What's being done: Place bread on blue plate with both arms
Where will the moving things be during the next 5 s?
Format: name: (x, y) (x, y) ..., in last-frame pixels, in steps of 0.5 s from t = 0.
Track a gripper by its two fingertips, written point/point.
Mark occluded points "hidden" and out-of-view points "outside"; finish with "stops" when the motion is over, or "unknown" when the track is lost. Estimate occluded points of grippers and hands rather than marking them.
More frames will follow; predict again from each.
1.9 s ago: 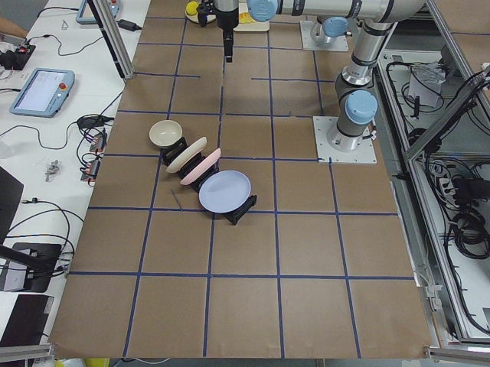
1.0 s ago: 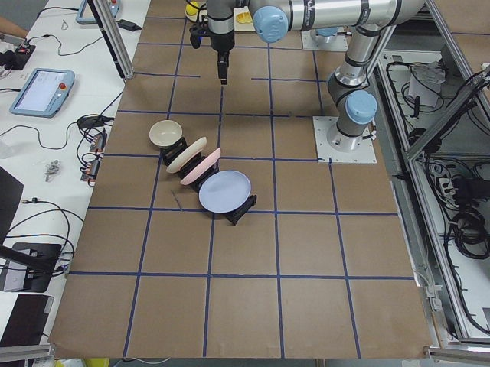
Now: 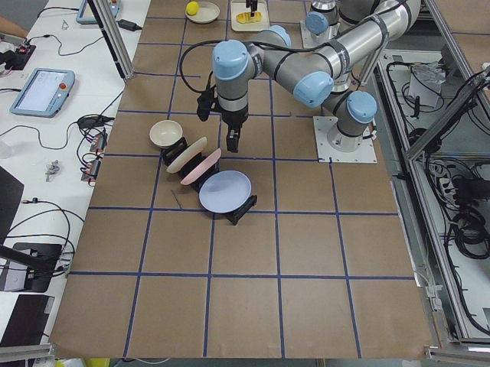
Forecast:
blue plate: (224, 191) (224, 191) (224, 191) (224, 191) (224, 191) (224, 191) (227, 187) (237, 176) (241, 156) (238, 123) (235, 96)
robot's left gripper: (234, 150)/(238, 127) (236, 191)/(241, 166) (228, 215)/(234, 191) (218, 220)/(224, 198) (219, 217)/(223, 201) (221, 211)/(222, 207) (219, 208)/(219, 207) (225, 197)/(225, 196) (237, 174)/(237, 173) (231, 143)/(232, 142) (223, 103)/(224, 102)
robot's right gripper: (252, 15)/(248, 7) (250, 19)/(246, 10) (250, 21)/(246, 13) (249, 20)/(247, 17) (247, 15)/(246, 14) outside outside outside outside outside outside

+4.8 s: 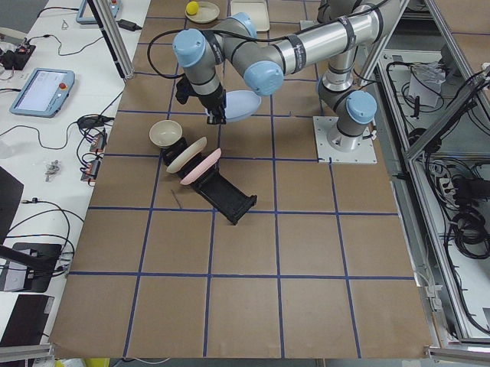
blue plate: (237, 106) (234, 85) (231, 67) (225, 71) (225, 77) stops
yellow bread: hidden hidden hidden (233, 11) hidden (225, 63) (225, 67) (225, 72) stops
robot's left gripper: (224, 121)/(224, 120) (224, 90)/(225, 89) (224, 78)/(224, 77) (220, 78)/(220, 78) (210, 79)/(213, 71) (206, 74)/(211, 60) (209, 67)/(214, 54) (215, 68)/(219, 53) (221, 61)/(224, 46) stops
robot's right gripper: outside outside outside (234, 10)/(234, 9) (226, 34)/(226, 33) (223, 63)/(223, 62) (224, 74)/(224, 73) (223, 75)/(223, 73) (224, 78)/(224, 69) (221, 73)/(221, 61) (209, 40)/(211, 30)

